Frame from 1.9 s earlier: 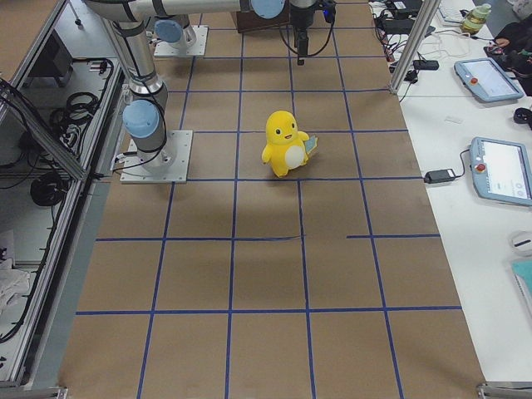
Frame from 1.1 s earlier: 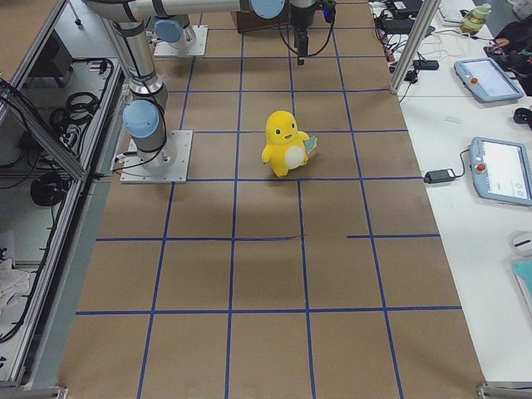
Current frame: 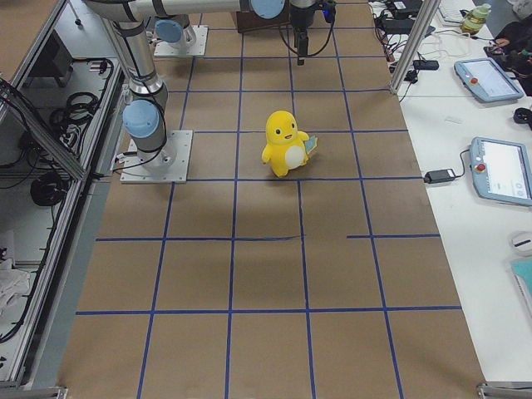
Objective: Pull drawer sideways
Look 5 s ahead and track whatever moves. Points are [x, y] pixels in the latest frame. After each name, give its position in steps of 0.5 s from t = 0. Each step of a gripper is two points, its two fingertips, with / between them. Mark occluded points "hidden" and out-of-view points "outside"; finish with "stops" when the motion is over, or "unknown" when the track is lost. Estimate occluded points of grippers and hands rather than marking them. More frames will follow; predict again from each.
robot's left gripper: outside outside outside outside outside/[286, 2] outside/[284, 8] outside/[282, 11] outside/[279, 8] stops

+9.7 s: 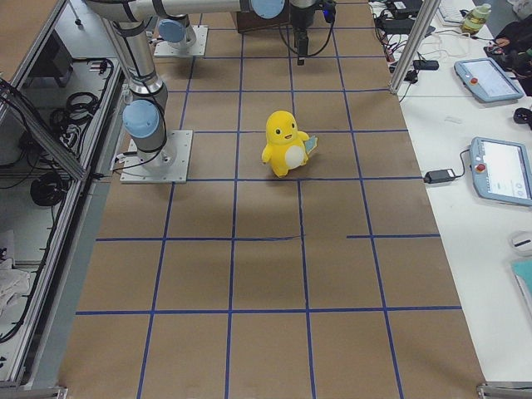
robot's left gripper: outside outside outside outside/[275, 0] outside/[277, 2] [277, 2]/[278, 5] [278, 5]/[278, 8] [278, 7]/[279, 11] stops

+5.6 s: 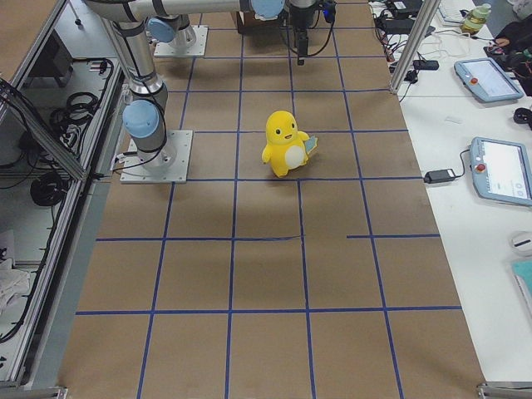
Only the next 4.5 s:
robot's left gripper: [280, 11]/[281, 14] [280, 13]/[281, 17] [281, 15]/[281, 18] [281, 12]/[282, 20] [284, 1]/[285, 20] outside/[290, 14] outside/[291, 7] outside outside outside

